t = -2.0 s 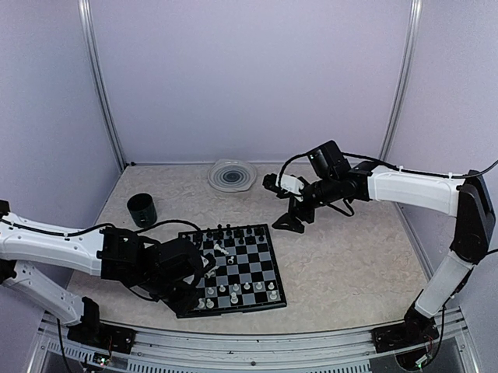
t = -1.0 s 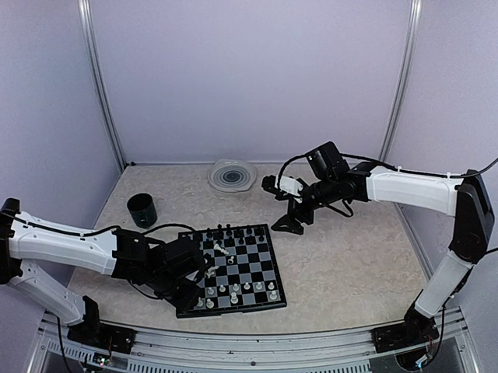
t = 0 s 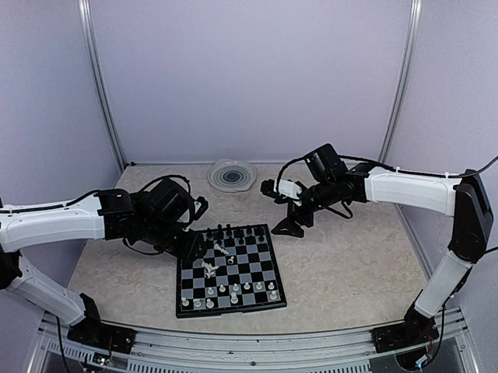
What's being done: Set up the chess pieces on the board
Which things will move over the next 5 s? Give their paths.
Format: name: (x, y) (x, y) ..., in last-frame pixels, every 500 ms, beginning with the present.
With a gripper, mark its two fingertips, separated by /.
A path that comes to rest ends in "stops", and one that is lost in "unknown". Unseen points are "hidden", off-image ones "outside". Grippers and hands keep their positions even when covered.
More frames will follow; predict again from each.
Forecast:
white knight: (207, 267) (207, 267) hidden hidden hidden hidden hidden (215, 257) (226, 247) (237, 236) (241, 233)
white bishop: (212, 270) (212, 270) (215, 268) (221, 271) (228, 274) (237, 275) (246, 272) (249, 268) (249, 269) (248, 270) (243, 275)
robot's left gripper: (194, 248)/(206, 253) (194, 259)/(204, 267) (197, 258)/(206, 269) (205, 254)/(212, 266) (204, 257)/(212, 269) (203, 261)/(209, 271) (203, 263)/(207, 270) (208, 247)/(212, 251) (226, 233)/(230, 236) (233, 238)/(237, 242) (238, 234)/(242, 238)
robot's right gripper: (273, 232)/(276, 203) (273, 233)/(276, 203) (273, 235)/(276, 206) (273, 238)/(275, 209) (274, 241)/(275, 212) (273, 245)/(274, 216) (271, 242)/(273, 213) (295, 164)/(311, 146) (267, 217)/(272, 212) (250, 231)/(252, 230) (245, 232)/(246, 234)

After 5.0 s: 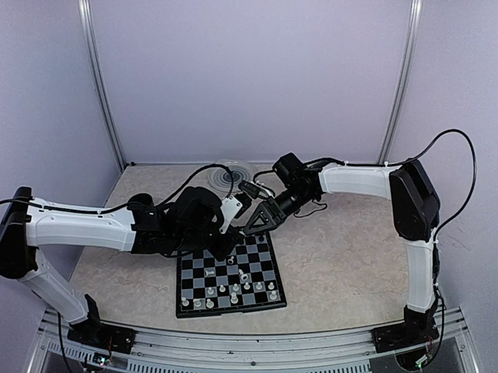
white knight: (241, 233) (244, 235) (244, 235) (244, 232) hidden hidden hidden hidden hidden (261, 298) (261, 298)
robot's left gripper: (238, 234)/(242, 238) (239, 236)/(244, 241) (238, 234)/(245, 241) (194, 197)/(209, 208) (154, 188)/(175, 195) (154, 190)/(175, 197) (156, 192)/(177, 200) (158, 193)/(179, 200) (159, 194)/(180, 202) stops
robot's right gripper: (245, 233)/(246, 234) (244, 232)/(244, 233) (243, 233)/(243, 234) (252, 228)/(253, 227) (250, 278)/(249, 276) (258, 288)/(257, 286) (260, 299)/(260, 297) (260, 300)/(258, 295) (260, 302)/(257, 294) (248, 262)/(248, 252) (240, 268)/(241, 256)

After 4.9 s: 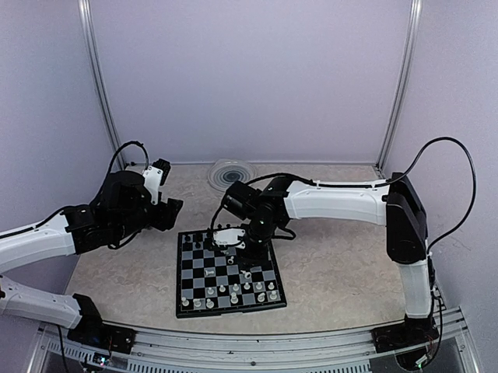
white bishop: (246, 273) (245, 274) hidden hidden (246, 267) (247, 253) (249, 229) (250, 226) (251, 233) (256, 264) hidden
robot's left gripper: (161, 195)/(182, 203) (163, 196)/(184, 204) (164, 198)/(185, 207) (166, 200)/(186, 209) (167, 200)/(187, 209) (179, 198)/(198, 205) (225, 212)/(236, 214) (243, 225)/(249, 226) (248, 227)/(250, 228) (253, 257)/(256, 260) (253, 290)/(255, 293)
robot's right gripper: (243, 269)/(243, 258) (241, 274)/(242, 261) (245, 277)/(246, 264) (250, 274)/(251, 263) (253, 271)/(254, 266) (254, 249)/(254, 244) (254, 232)/(254, 226) (252, 232)/(252, 226) (255, 235)/(254, 224) (280, 216)/(282, 203) (281, 217)/(282, 204)

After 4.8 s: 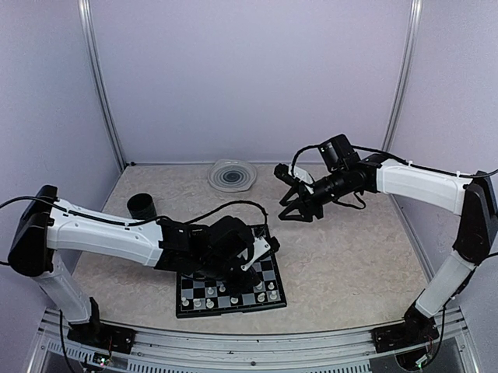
white pawn: hidden hidden hidden hidden (209, 273) (209, 273) hidden hidden hidden hidden (230, 209)
robot's left gripper: (256, 279)/(258, 283) (250, 294)/(252, 298) (248, 295)/(252, 302) (252, 286)/(258, 296) (212, 249)/(222, 257) (203, 260)/(213, 267) (204, 268)/(212, 274) (204, 269)/(211, 275) (204, 271)/(211, 277) (205, 271)/(208, 274) (226, 212)/(230, 214)
robot's right gripper: (280, 217)/(282, 204) (281, 217)/(282, 205) (281, 218)/(282, 205) (280, 219)/(282, 206) (281, 222)/(282, 210) (271, 239)/(272, 229) (272, 242)/(272, 231) (272, 243)/(272, 233) (271, 245)/(271, 235) (269, 244)/(270, 234) (245, 218)/(245, 211)

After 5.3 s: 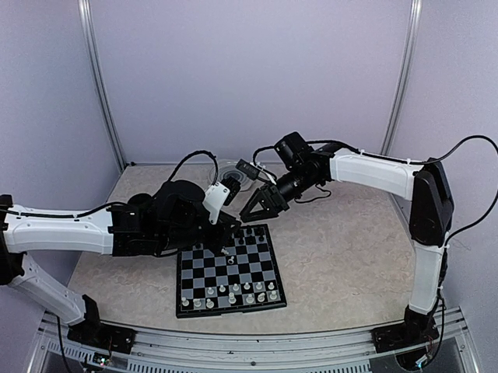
white pawn: (237, 218) (238, 219) (239, 220) (236, 225) (230, 233) (223, 242) (212, 254) (206, 273) (200, 290) (199, 290) hidden
robot's left gripper: (235, 221)/(239, 224) (236, 221)/(240, 224) (236, 222)/(240, 225) (236, 225)/(239, 228) (233, 222)/(243, 231) (164, 169)/(186, 175) (139, 177)/(162, 179) (138, 180)/(161, 182) (139, 182)/(162, 185) (142, 184)/(165, 187) (144, 186)/(167, 189)
robot's right gripper: (243, 220)/(242, 217) (243, 223)/(242, 222) (241, 223)/(241, 223) (240, 224)/(240, 225) (239, 224)/(239, 224) (231, 241)/(231, 240) (210, 267)/(210, 266) (198, 280)/(198, 278) (201, 291)/(200, 288) (200, 292)/(200, 289) (201, 295)/(200, 288)

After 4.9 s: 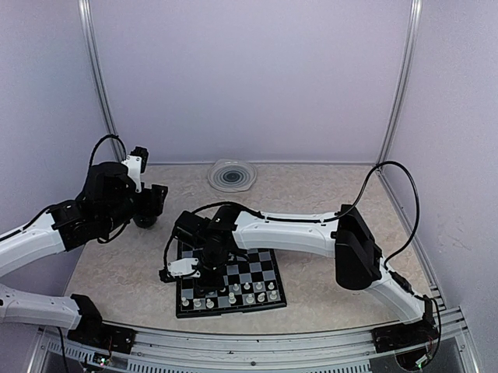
white queen: hidden hidden (221, 249) (221, 249) (221, 249) (221, 249) (220, 252) (220, 232) (226, 237) stops
robot's left gripper: (144, 186)/(167, 189) (146, 186)/(169, 190) (150, 190)/(172, 194) (170, 204)/(190, 210) (173, 206)/(192, 213) (173, 207)/(192, 214) (174, 206)/(193, 214) (176, 209)/(193, 212) (204, 218)/(214, 218) (221, 234)/(227, 235) (227, 226)/(230, 227)
robot's right gripper: (201, 295)/(200, 288) (201, 296)/(200, 286) (215, 265)/(214, 255) (250, 263)/(248, 255) (229, 250)/(228, 242) (226, 256)/(226, 248) (225, 255)/(225, 252) (227, 235)/(227, 232) (233, 241)/(233, 238) (232, 238)/(232, 235) (238, 230)/(239, 216)

